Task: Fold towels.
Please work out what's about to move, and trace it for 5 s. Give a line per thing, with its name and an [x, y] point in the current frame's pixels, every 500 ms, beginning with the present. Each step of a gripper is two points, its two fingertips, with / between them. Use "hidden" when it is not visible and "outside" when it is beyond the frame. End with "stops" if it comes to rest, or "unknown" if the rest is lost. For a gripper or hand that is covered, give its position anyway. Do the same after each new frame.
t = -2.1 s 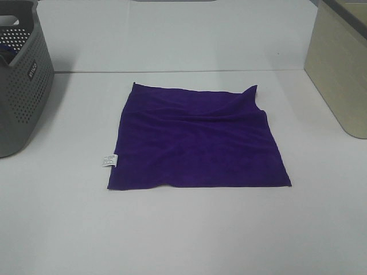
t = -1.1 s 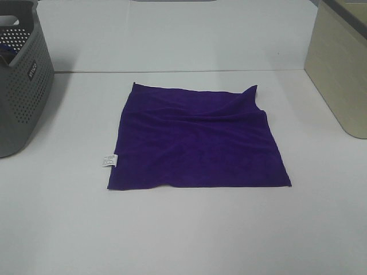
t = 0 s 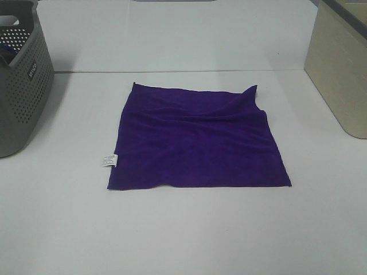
left gripper: outside outside outside outside [0, 143]/[35, 140] [52, 153]/[99, 149] [59, 157]/[106, 152] [74, 165]/[118, 156] [89, 170]/[131, 158] [93, 170]/[134, 159] [108, 172]/[137, 164]
right gripper: outside outside outside outside [306, 155]/[365, 162] [279, 151]/[329, 158] [273, 150]/[321, 159] [270, 150]/[312, 153] [267, 162]/[305, 166] [267, 162]/[303, 165] [262, 163]/[288, 166]

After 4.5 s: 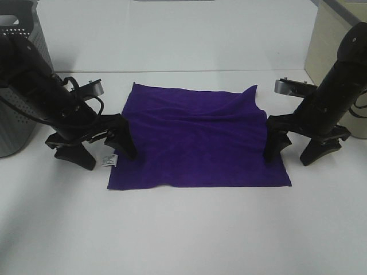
purple towel: [197, 140] [197, 140] [197, 139] [197, 138] [198, 137] [198, 134] [198, 123] stops
left gripper: [93, 170]/[134, 159] [106, 172]/[137, 164] [125, 176]/[141, 171] [138, 176]/[143, 173] [129, 161]/[134, 158] [121, 144]/[127, 141] [136, 106]/[141, 105] [138, 105]/[144, 103] [107, 96]/[141, 98] [94, 117]/[128, 113] [108, 128]/[142, 120]
right gripper: [267, 162]/[303, 165] [262, 163]/[289, 166] [256, 165]/[270, 167] [252, 165]/[257, 166] [260, 155]/[264, 156] [266, 143]/[270, 144] [253, 107]/[257, 108] [248, 103]/[254, 103] [241, 102]/[276, 101] [252, 92]/[290, 91] [251, 92]/[290, 92]

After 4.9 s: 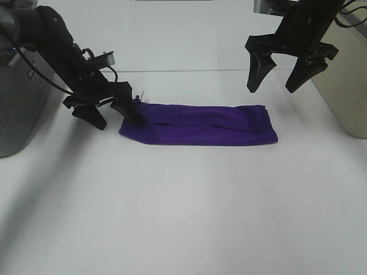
purple towel: [198, 125] [198, 125] [188, 122] [175, 119] [172, 118] [190, 122] [197, 122] stops
left gripper: [103, 129]/[138, 122] [121, 126]/[152, 113] [122, 115]/[145, 105] [120, 101]/[132, 96] [135, 96]/[139, 93] [188, 107]/[200, 103] [214, 107]/[242, 102] [171, 80]/[203, 79] [79, 34]/[116, 34] [26, 7]/[67, 6] outside
right gripper: [252, 92]/[290, 92] [251, 92]/[289, 93] [249, 91]/[287, 93] [246, 90]/[285, 93] [245, 85]/[285, 88] [250, 69]/[290, 72] [254, 53]/[296, 57] [265, 41]/[308, 43] [290, 18]/[334, 25] [307, 0]/[350, 13] outside

